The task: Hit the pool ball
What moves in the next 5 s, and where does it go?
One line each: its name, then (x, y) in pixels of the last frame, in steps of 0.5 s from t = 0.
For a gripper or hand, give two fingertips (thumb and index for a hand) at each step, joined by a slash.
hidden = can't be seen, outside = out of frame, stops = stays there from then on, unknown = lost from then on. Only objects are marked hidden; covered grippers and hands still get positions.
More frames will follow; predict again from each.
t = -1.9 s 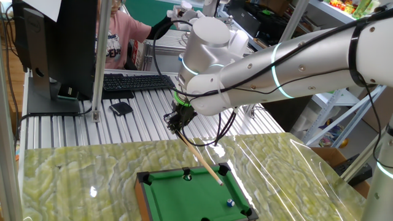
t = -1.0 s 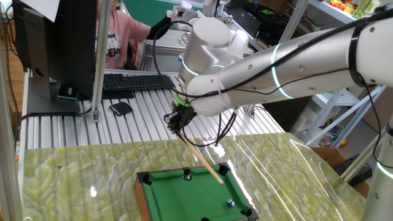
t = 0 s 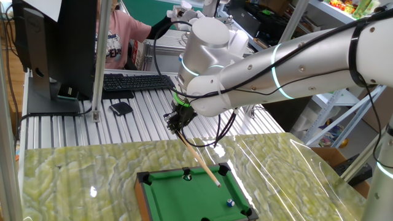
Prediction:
gripper: (172, 133)/(176, 131) (172, 133)/(176, 131) (172, 133)/(176, 131) (172, 133)/(176, 131) (172, 133)/(176, 131) (172, 133)/(176, 131) (172, 133)/(176, 131) (172, 133)/(176, 131) (171, 133)/(175, 132) (168, 134)/(171, 132) (162, 133)/(166, 132)

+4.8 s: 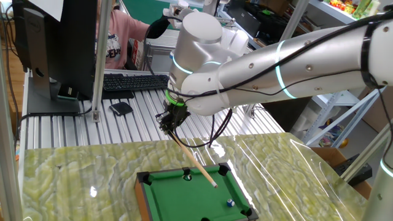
wooden pool cue: (192, 158) (189, 160) (185, 162) (182, 163) (185, 161) (189, 160) (194, 156) (199, 152) stops
gripper: (165, 133)/(168, 132) (160, 133)/(164, 132) (156, 133)/(160, 132) (154, 134)/(158, 133) (155, 134)/(159, 133) (159, 133)/(163, 131) (165, 130)/(168, 129) (171, 128)/(175, 126) stops

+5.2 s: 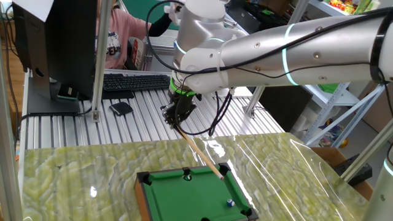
wooden pool cue: (198, 152) (198, 152) (198, 153) (196, 153) (197, 152) (198, 151) (198, 149) (199, 139) (207, 129) (212, 128) (216, 126)
human hand: (177, 9)/(181, 6) (170, 8)/(174, 6) (166, 10)/(170, 7) (165, 11)/(169, 9) (165, 11)/(169, 8) (166, 10)/(170, 8) (166, 10)/(171, 7) (168, 8)/(173, 6) (171, 7)/(176, 4) (174, 7)/(178, 5) (176, 7)/(180, 5)
gripper: (171, 128)/(175, 126) (171, 128)/(175, 126) (171, 128)/(175, 127) (171, 128)/(175, 127) (171, 128)/(175, 127) (172, 126)/(176, 125) (172, 124)/(176, 123) (174, 117)/(178, 116) (180, 110)/(184, 109) (186, 108)/(190, 107) (189, 105)/(192, 104)

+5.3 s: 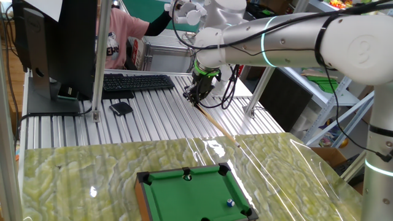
wooden pool cue: (217, 125) (218, 126) (218, 127) (218, 127) (216, 129) (214, 130) (213, 131) (211, 133) (209, 134) stops

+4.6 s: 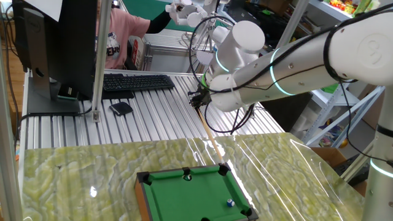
human hand: (179, 9)/(183, 7) (178, 9)/(182, 7) (177, 9)/(182, 7) (177, 9)/(181, 7) (177, 9)/(181, 7) (177, 9)/(181, 7) (177, 9)/(181, 6) (176, 8)/(180, 5) (172, 7)/(176, 4) (168, 8)/(173, 5) (165, 9)/(169, 7)

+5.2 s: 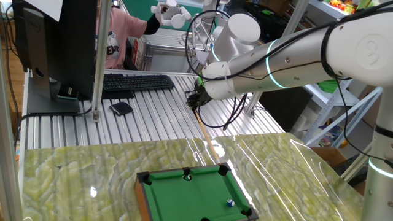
wooden pool cue: (206, 135) (206, 136) (206, 136) (206, 136) (206, 136) (208, 136) (208, 136) (207, 138) (209, 141) (210, 145) (211, 148)
gripper: (190, 108)/(193, 108) (190, 108)/(193, 108) (190, 108)/(193, 108) (190, 108)/(193, 108) (190, 108)/(193, 107) (192, 107)/(195, 106) (192, 106)/(196, 106) (191, 109)/(194, 108) (194, 111)/(198, 111) (195, 116)/(198, 115) (195, 118)/(198, 117)

